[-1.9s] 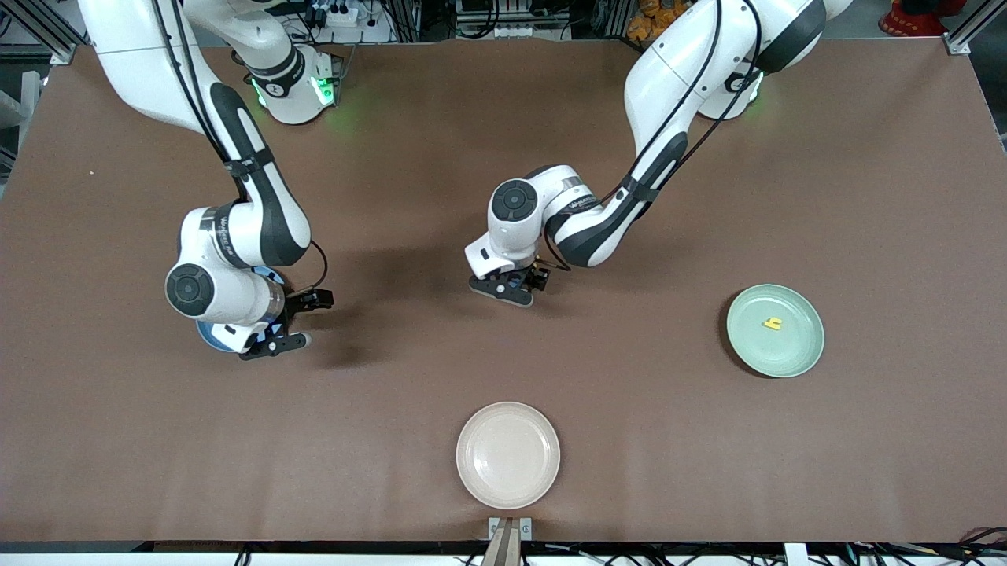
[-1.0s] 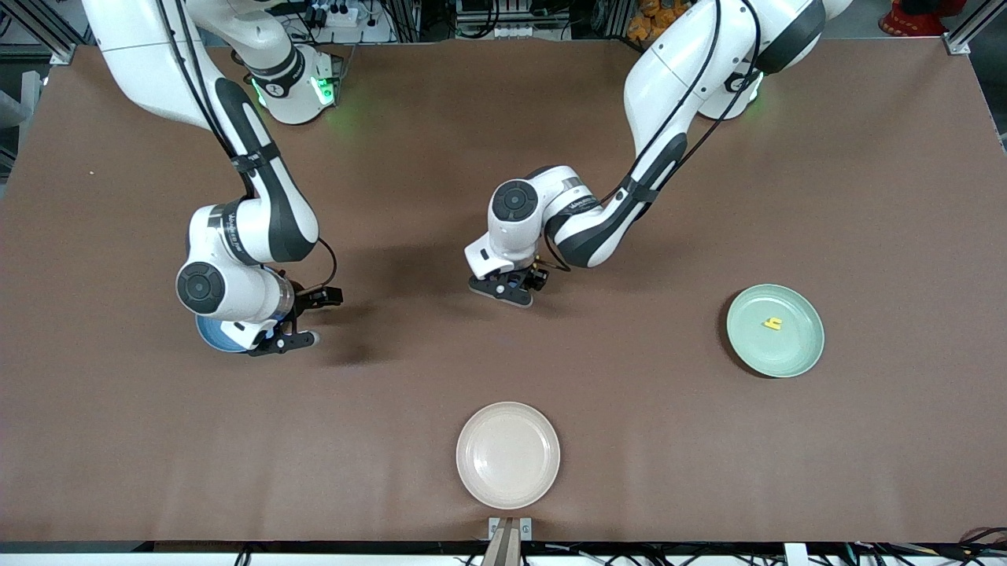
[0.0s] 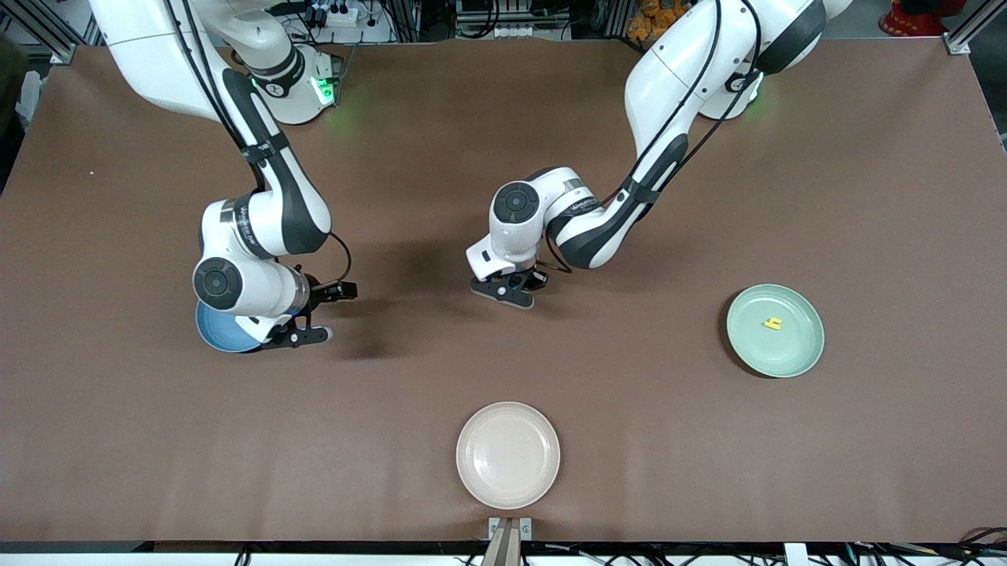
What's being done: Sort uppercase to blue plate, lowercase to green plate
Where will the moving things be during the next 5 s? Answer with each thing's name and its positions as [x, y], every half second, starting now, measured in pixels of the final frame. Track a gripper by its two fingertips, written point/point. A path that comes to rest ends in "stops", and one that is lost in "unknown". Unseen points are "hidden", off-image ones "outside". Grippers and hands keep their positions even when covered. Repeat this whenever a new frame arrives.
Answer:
blue letter m: hidden hidden hidden hidden hidden [785, 310] [779, 309] [771, 308] [763, 307] hidden hidden
robot's left gripper: [509, 284]/[520, 288] [530, 301]/[542, 305] [626, 320]/[639, 326] [743, 325]/[757, 332] [786, 312]/[799, 318] [785, 306]/[797, 311] [773, 305]/[796, 315] [754, 303]/[802, 320] [750, 299]/[802, 319] [726, 293]/[781, 308] [726, 293]/[781, 308]
robot's right gripper: [309, 300]/[349, 294] [321, 295]/[361, 290] [359, 278]/[399, 279] [413, 256]/[453, 262] [455, 237]/[493, 246] [474, 232]/[511, 242] [486, 234]/[522, 246] [492, 237]/[528, 247] [494, 238]/[526, 247] stops

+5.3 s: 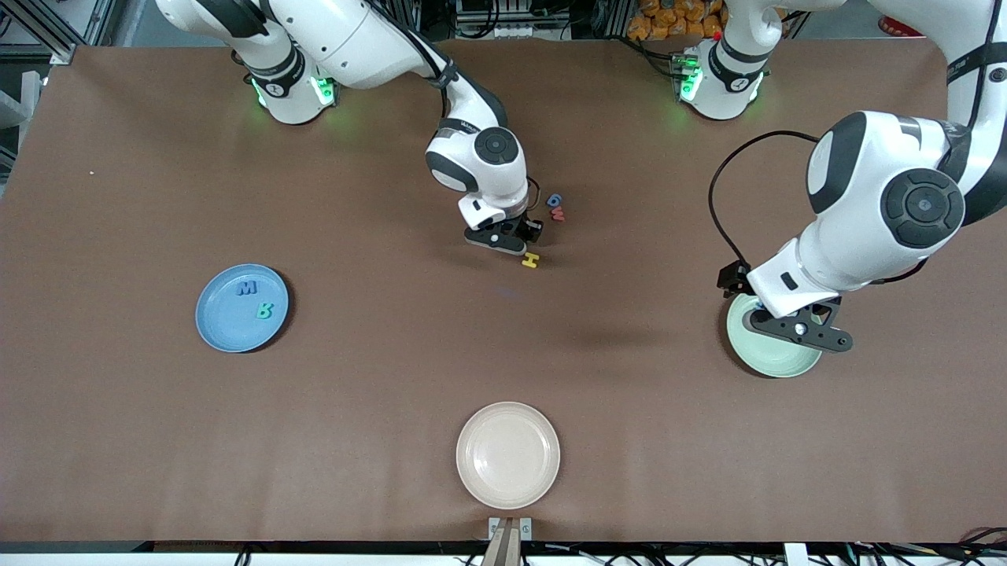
robot's left gripper: [728, 294]/[783, 308] [735, 297]/[791, 311] [737, 298]/[794, 312] [737, 298]/[794, 312] [730, 297]/[787, 311] [690, 288]/[746, 298] [626, 264]/[679, 267] [568, 249]/[615, 243] [538, 236]/[580, 232] [545, 216]/[584, 216] [539, 208]/[577, 209]
robot's right gripper: [502, 239]/[523, 244] [502, 241]/[524, 247] [502, 243]/[524, 249] [507, 245]/[521, 249] [500, 253]/[513, 257] [462, 278]/[477, 281] [412, 296]/[428, 296] [344, 313]/[360, 311] [279, 326]/[296, 321] [258, 315]/[274, 309] [217, 328]/[234, 320]

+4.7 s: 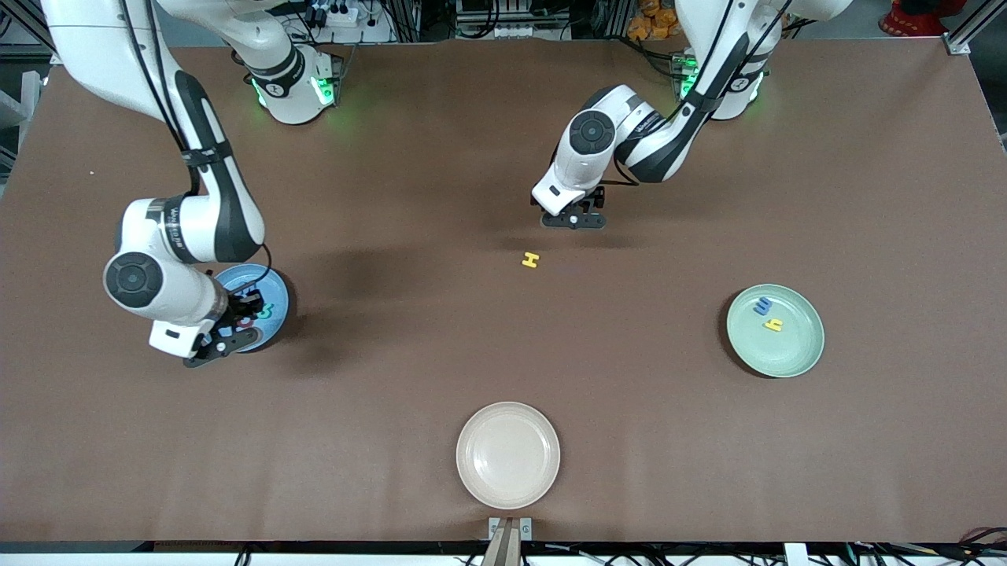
red letter Q: [245, 321] hidden hidden [223, 314] stops
robot's left gripper: [543, 208]/[582, 209] [538, 209]/[576, 209] [538, 209]/[572, 209] [543, 210]/[570, 210] [552, 212]/[563, 211] [561, 240]/[572, 238] [632, 258]/[646, 258] [734, 281]/[749, 282] [760, 281]/[774, 281] [776, 282]/[790, 283] [773, 284]/[786, 285]
robot's right gripper: [237, 322]/[253, 315] [207, 330]/[223, 322] [216, 319]/[229, 310] [207, 318]/[228, 305] [203, 319]/[233, 301] [220, 311]/[252, 297] [261, 305]/[296, 296] [328, 277]/[365, 274] [401, 249]/[438, 251] [459, 249]/[494, 256] [497, 252]/[530, 261]

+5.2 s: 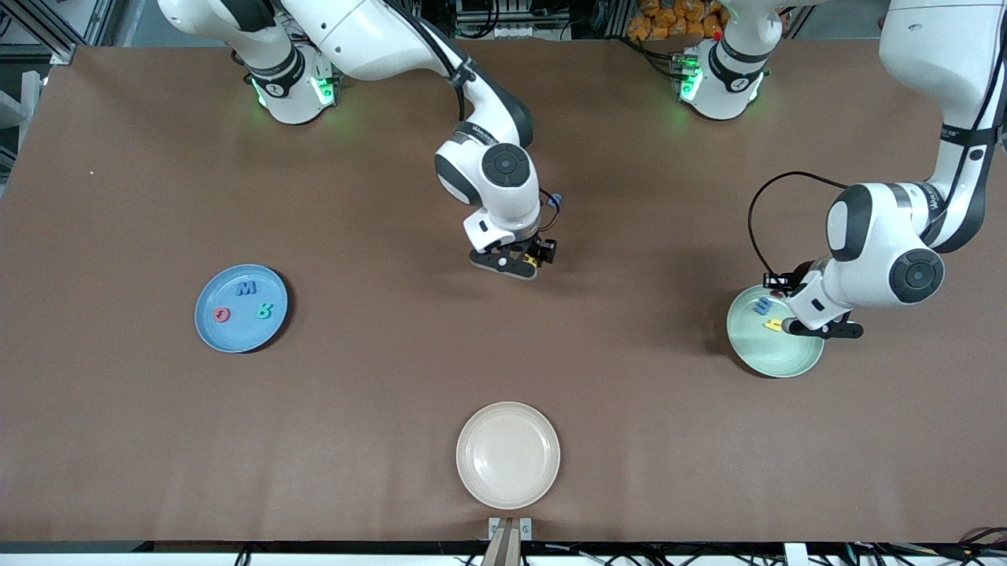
red letter w: [777, 294] [767, 300] [759, 323] [758, 324] hidden hidden [758, 324] stops
yellow letter H: [530, 259] hidden hidden hidden hidden hidden hidden [447, 325] [388, 339] [329, 352] hidden
robot's left gripper: [769, 285]/[781, 285] [765, 290]/[777, 291] [769, 308]/[797, 310] [755, 299]/[804, 306] [730, 292]/[778, 301] [716, 286]/[765, 298] [651, 250]/[700, 265] [581, 218]/[627, 234] [533, 197]/[574, 216] [529, 196]/[566, 212] [529, 190]/[566, 203]
robot's right gripper: [506, 255]/[538, 263] [510, 258]/[540, 266] [515, 259]/[541, 267] [521, 259]/[543, 264] [526, 259]/[540, 262] [516, 271]/[530, 275] [484, 298]/[499, 300] [438, 319]/[454, 319] [387, 333]/[403, 331] [309, 351]/[324, 344] [255, 344]/[271, 336]

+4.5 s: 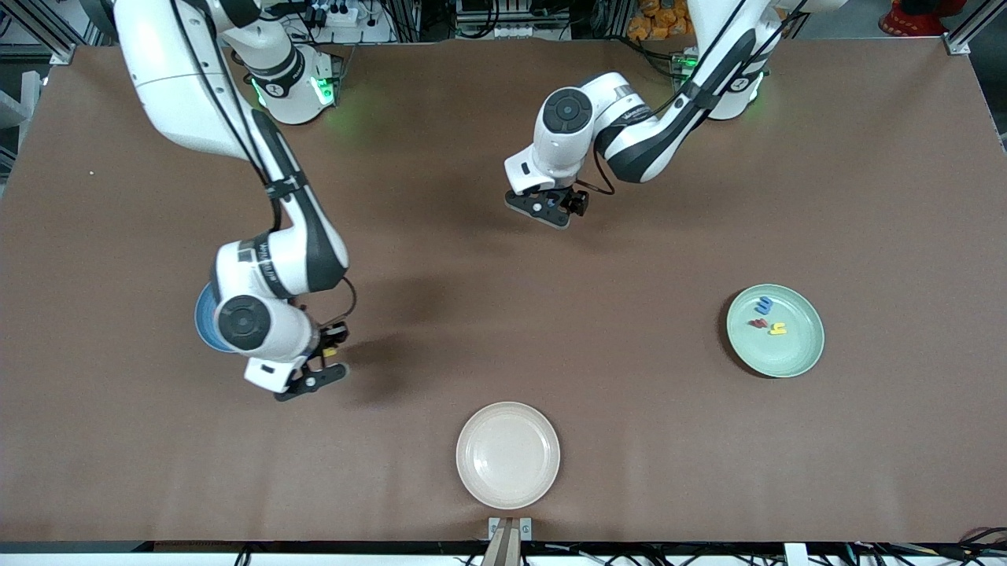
yellow letter H: [329, 352] hidden hidden hidden hidden [266, 286] stops
robot's left gripper: [529, 196]/[566, 212] [528, 190]/[565, 203] [535, 194]/[571, 206] [532, 194]/[567, 206] [532, 190]/[566, 202] [535, 192]/[565, 204] [538, 195]/[562, 204] [542, 198]/[552, 202] [548, 217]/[559, 220] [568, 256]/[581, 258] [642, 293]/[657, 293]
robot's right gripper: [315, 350]/[330, 344] [256, 346]/[271, 337] [238, 324]/[252, 316] [228, 323]/[241, 314] [248, 299]/[260, 290] [259, 284]/[270, 276] [256, 288]/[274, 275] [247, 301]/[270, 284] [221, 309]/[250, 299] [181, 314]/[223, 307] [137, 295]/[189, 290]

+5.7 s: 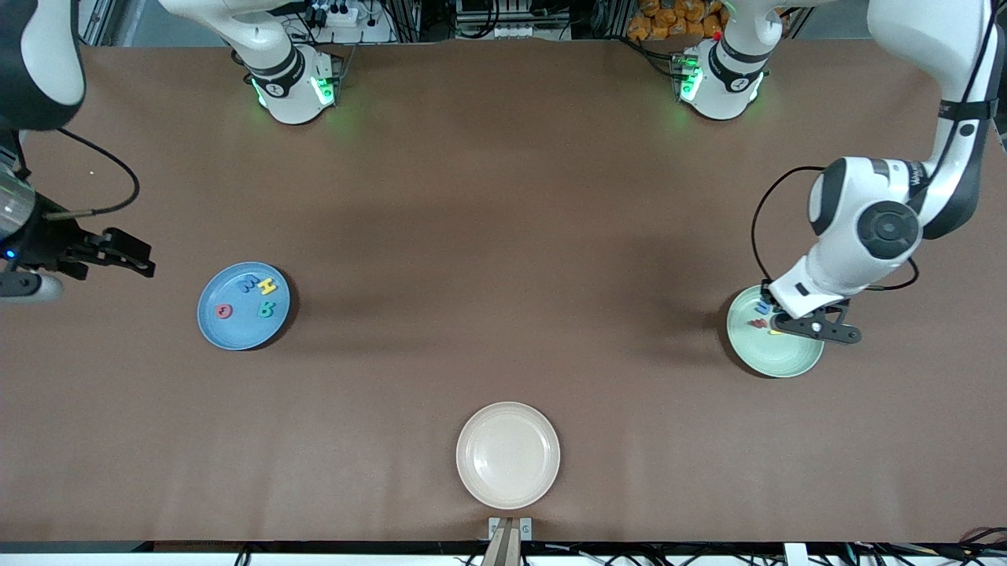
robot's left gripper: [776, 309]/[791, 312] [783, 306]/[798, 309] [781, 312]/[805, 317] [796, 323]/[850, 335] [823, 303]/[883, 315] [860, 252]/[929, 260] [901, 215]/[977, 221] [911, 204]/[985, 209] [929, 202]/[1001, 204] [920, 201]/[991, 203] [914, 201]/[988, 204]
robot's right gripper: [89, 274]/[151, 271] [91, 258]/[155, 256] [93, 256]/[157, 255] [95, 255]/[158, 254] [100, 248]/[163, 248] [111, 241]/[173, 240] [112, 240]/[173, 239] [98, 241]/[159, 242] [73, 238]/[136, 238] stops

